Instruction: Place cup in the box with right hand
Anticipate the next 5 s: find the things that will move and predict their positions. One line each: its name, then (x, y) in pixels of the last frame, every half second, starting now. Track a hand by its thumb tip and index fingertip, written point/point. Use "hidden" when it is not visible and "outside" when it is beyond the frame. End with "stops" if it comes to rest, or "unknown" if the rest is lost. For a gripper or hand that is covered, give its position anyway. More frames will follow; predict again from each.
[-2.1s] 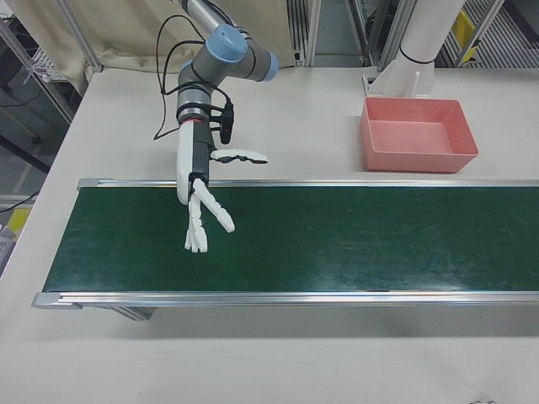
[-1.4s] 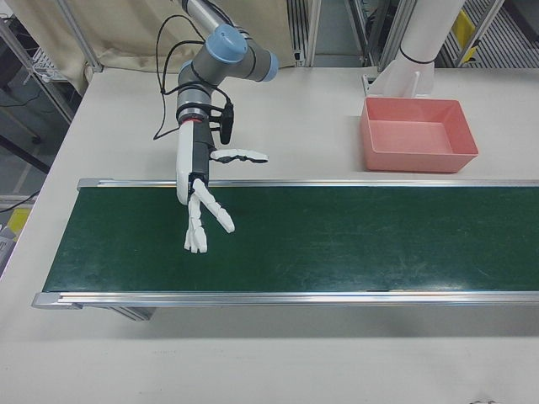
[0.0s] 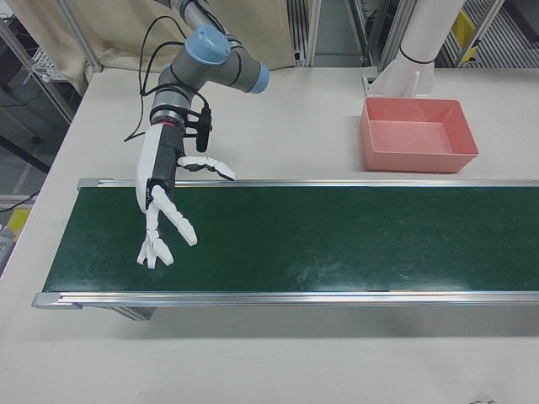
blue plastic cup: hidden hidden hidden hidden hidden hidden hidden hidden (527, 220) (498, 219) (469, 219)
five-fingered robot hand: (235, 178)/(194, 243) (250, 174)/(212, 247) (266, 171)/(231, 250) (281, 169)/(249, 253) (285, 172)/(257, 255) (290, 176)/(264, 257) (295, 180)/(272, 260) (302, 183)/(280, 263) (309, 185)/(289, 264) (317, 184)/(299, 263) (324, 183)/(310, 261)

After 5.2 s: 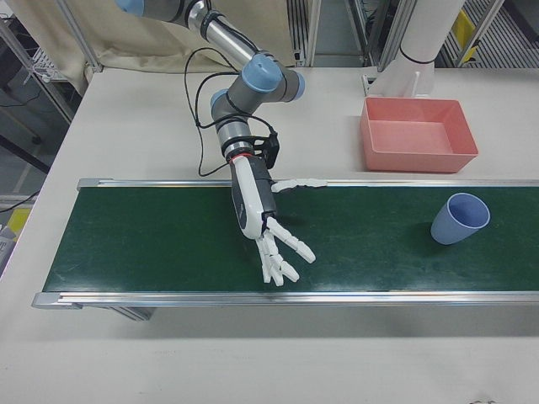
blue plastic cup: (460, 219) (427, 218) (395, 218) (360, 218) (345, 211) (372, 187) (398, 164) (427, 133) (441, 110) (427, 122) (414, 134)
five-fingered robot hand: (327, 183)/(313, 260) (330, 183)/(316, 260) (333, 183)/(320, 259) (339, 183)/(328, 259) (349, 178)/(345, 248) (370, 159)/(384, 217) (391, 140)/(423, 185) (417, 113)/(460, 148) (439, 83)/(479, 121) (442, 72)/(473, 124) (445, 62)/(468, 127)

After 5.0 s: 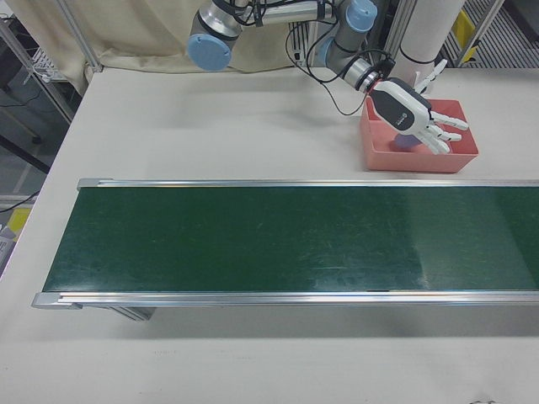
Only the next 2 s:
blue plastic cup: (413, 135) (433, 145) (445, 151) stops
five-fingered robot hand: (446, 61)/(467, 127) (452, 58)/(478, 130) (432, 78)/(451, 152) (386, 118)/(390, 193) (324, 143)/(303, 239)

